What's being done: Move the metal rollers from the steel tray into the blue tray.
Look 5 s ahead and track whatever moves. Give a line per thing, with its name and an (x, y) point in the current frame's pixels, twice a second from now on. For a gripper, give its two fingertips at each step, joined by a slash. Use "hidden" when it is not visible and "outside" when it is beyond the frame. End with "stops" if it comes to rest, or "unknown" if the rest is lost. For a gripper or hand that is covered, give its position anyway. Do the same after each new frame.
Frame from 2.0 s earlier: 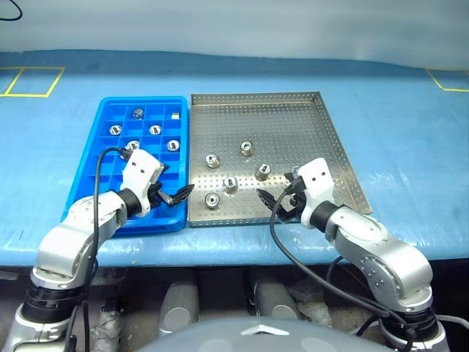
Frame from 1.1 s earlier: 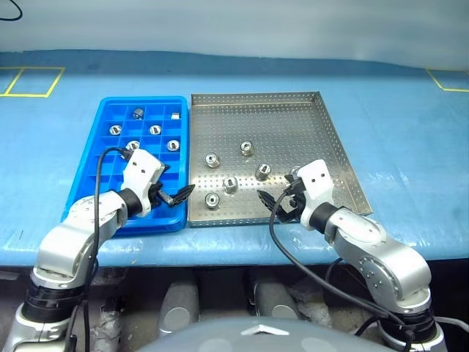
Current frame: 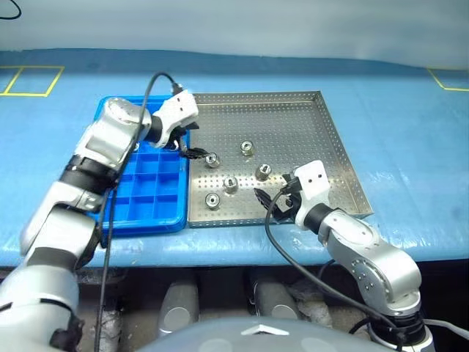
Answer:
metal roller: (213, 160) (204, 161) (204, 161) (152, 138) (114, 153) (115, 161) hidden (103, 166) (99, 168) (97, 169) hidden
metal roller: (231, 184) (224, 185) (224, 185) (227, 184) (237, 184) (237, 184) (234, 184) (229, 184) (224, 181) (216, 156) (182, 149)
left gripper: (199, 128)/(210, 154) (205, 148)/(208, 173) (205, 153)/(207, 166) (155, 130)/(158, 143) (111, 147)/(121, 155) (111, 153)/(126, 158) (166, 123)/(196, 140) (221, 160)/(232, 183) (223, 170)/(228, 185) (219, 150)/(224, 160) (182, 144)/(192, 153)
right gripper: (254, 188)/(282, 175) (257, 188)/(286, 176) (257, 186)/(287, 175) (247, 179)/(277, 166) (229, 176)/(257, 160) (231, 180)/(259, 164) (241, 179)/(270, 164) (256, 179)/(287, 167) (258, 177)/(289, 167) (259, 176)/(290, 166) (251, 178)/(281, 166)

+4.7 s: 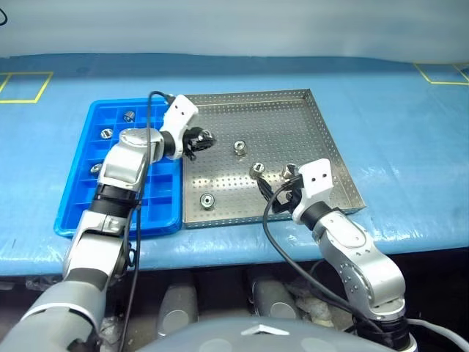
metal roller: (97, 169) hidden hidden (108, 164) (106, 164) (102, 166) (99, 168) (97, 169) hidden (127, 155) (129, 153)
metal roller: (206, 137) (167, 157) (128, 177) hidden hidden hidden hidden hidden hidden (140, 176) (143, 175)
metal roller: (207, 201) (213, 200) (218, 199) (215, 200) (213, 200) (210, 198) (206, 194) (193, 177) (173, 147) hidden hidden
metal roller: (240, 147) (247, 148) (254, 149) (250, 148) (247, 148) (244, 148) (241, 148) (240, 147) (244, 148) (265, 150) (267, 151)
metal roller: (256, 170) (263, 172) (269, 173) (266, 172) (263, 171) (261, 171) (258, 170) (256, 170) (260, 171) (279, 175) (281, 176)
metal roller: (289, 172) (296, 174) (303, 177) hidden hidden (294, 172) (291, 171) (289, 171) hidden (314, 180) (316, 182)
left gripper: (208, 131)/(216, 142) (165, 153)/(176, 160) (121, 175)/(136, 178) (169, 160)/(189, 176) (202, 163)/(214, 188) (213, 181)/(213, 209) (211, 186)/(209, 207) (200, 173)/(201, 187) (169, 148)/(178, 153) (112, 179)/(127, 182) (109, 175)/(134, 179)
right gripper: (257, 177)/(289, 166) (247, 179)/(276, 165) (236, 181)/(264, 165) (239, 187)/(266, 171) (242, 188)/(270, 172) (245, 186)/(274, 172) (245, 184)/(275, 171) (243, 183)/(272, 169) (230, 185)/(257, 166) (199, 199)/(218, 171) (192, 208)/(210, 177)

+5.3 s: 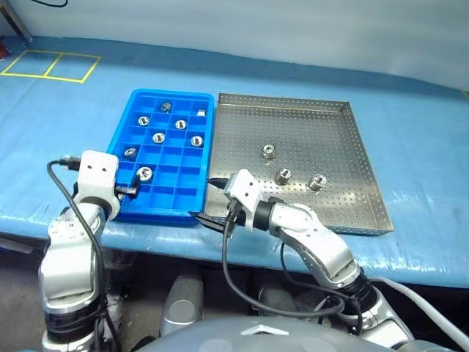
metal roller: (130, 153) (125, 155) (119, 158) (114, 160) (114, 160) (117, 159) (130, 153) (142, 148) (149, 146) (147, 147) (120, 157)
metal roller: (144, 174) (140, 176) (134, 178) (130, 180) (130, 180) (133, 179) (144, 174) (155, 169) (161, 167) (163, 166) hidden
metal roller: hidden hidden hidden (103, 209) (103, 209) (105, 207) (116, 199) (126, 193) (133, 190) (130, 191) (107, 205)
metal roller: (269, 151) (264, 150) (259, 150) (254, 149) (254, 147) (199, 142) (184, 147) (188, 143) (186, 146) (188, 154) (165, 159)
metal roller: (283, 176) (279, 175) (274, 174) (270, 174) (270, 174) (273, 174) (284, 177) (294, 180) (300, 182) (299, 182) (276, 175)
metal roller: (317, 183) hidden hidden hidden hidden (308, 178) (319, 183) (329, 189) (335, 192) (339, 194) hidden
left gripper: (107, 173)/(138, 177) (136, 157)/(169, 163) (163, 159)/(195, 168) (184, 161)/(215, 172) (184, 161)/(215, 172) (160, 169)/(192, 176) (135, 185)/(171, 186) (131, 184)/(169, 185) (131, 185)/(169, 185) (141, 173)/(178, 178) (169, 159)/(202, 167)
right gripper: (188, 213)/(206, 180) (210, 187)/(229, 164) (225, 164)/(247, 150) (239, 148)/(262, 142) (246, 147)/(260, 142) (192, 146)/(206, 137) (177, 151)/(191, 142) (181, 148)/(195, 138) (180, 151)/(193, 141) (194, 149)/(215, 138) (263, 155)/(286, 147)

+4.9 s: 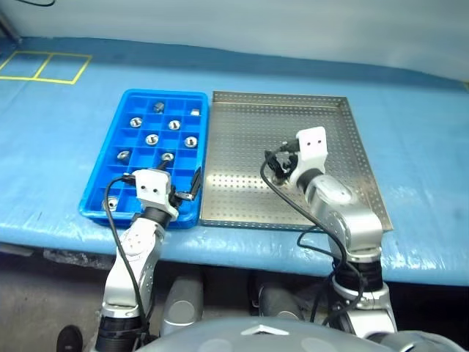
metal roller: (124, 155) (107, 164) (107, 164) (107, 164) (113, 162) (126, 155) (129, 154) (127, 155) (119, 159) (111, 163) (107, 165)
metal roller: hidden (123, 184) (123, 184) (123, 184) (128, 181) (140, 176) (143, 175) (141, 176) (134, 179) (126, 183) (123, 185)
metal roller: (110, 203) (96, 214) (96, 214) (96, 214) (101, 211) (112, 202) (114, 200) (113, 203) (106, 208) (99, 213) (96, 215)
metal roller: (168, 158) (153, 164) (153, 164) (153, 164) (159, 162) (171, 158) (173, 157) (171, 158) (164, 160) (156, 163) (153, 164)
metal roller: (279, 175) (265, 172) (262, 163) (259, 154) (214, 142) (181, 168) (187, 170) (185, 181) hidden hidden hidden
metal roller: hidden hidden hidden (300, 175) (305, 177) (316, 182) (318, 183) (316, 182) (311, 179) (305, 176) (286, 166)
left gripper: (167, 159)/(200, 166) (176, 161)/(208, 169) (193, 173)/(221, 188) (210, 185)/(235, 207) (191, 175)/(218, 197) (170, 191)/(203, 206) (173, 186)/(204, 204) (182, 173)/(212, 192) (190, 171)/(218, 192) (198, 173)/(223, 194) (195, 173)/(221, 193)
right gripper: (265, 151)/(288, 143) (254, 172)/(276, 164) (251, 164)/(271, 156) (248, 156)/(266, 149) (202, 144)/(221, 137) (171, 174)/(189, 163) (175, 173)/(195, 162) (227, 149)/(251, 141) (256, 154)/(279, 148) (278, 168)/(297, 162) (276, 169)/(293, 163)

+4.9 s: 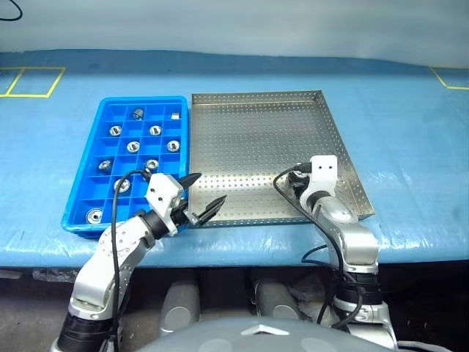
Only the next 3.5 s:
metal roller: (106, 166) (115, 161) (138, 152) (160, 144) (158, 144) (124, 157) (107, 164) (107, 164)
metal roller: (122, 186) (130, 180) (150, 173) (170, 166) (168, 166) (138, 178) (122, 185) (122, 185)
metal roller: (95, 216) (103, 210) (122, 198) (142, 187) hidden (95, 215) stops
metal roller: (152, 164) (160, 161) (181, 157) (201, 153) (199, 153) (169, 160) (153, 164) (153, 164)
metal roller: hidden (178, 184) hidden hidden (204, 181) (184, 186) (170, 190) (170, 190)
metal roller: (299, 173) (234, 140) (219, 161) (203, 182) (186, 193) (158, 203) (146, 208) (146, 208)
left gripper: (202, 174)/(226, 195) (168, 172)/(200, 186) (157, 176)/(192, 189) (146, 180)/(183, 191) (149, 163)/(184, 176) (152, 144)/(186, 157) stops
right gripper: (289, 175)/(306, 169) (225, 144)/(242, 136) (207, 165)/(225, 153) (188, 185)/(208, 171) (204, 174)/(226, 158) (245, 172)/(271, 159) (262, 179)/(291, 170) (262, 182)/(290, 174)

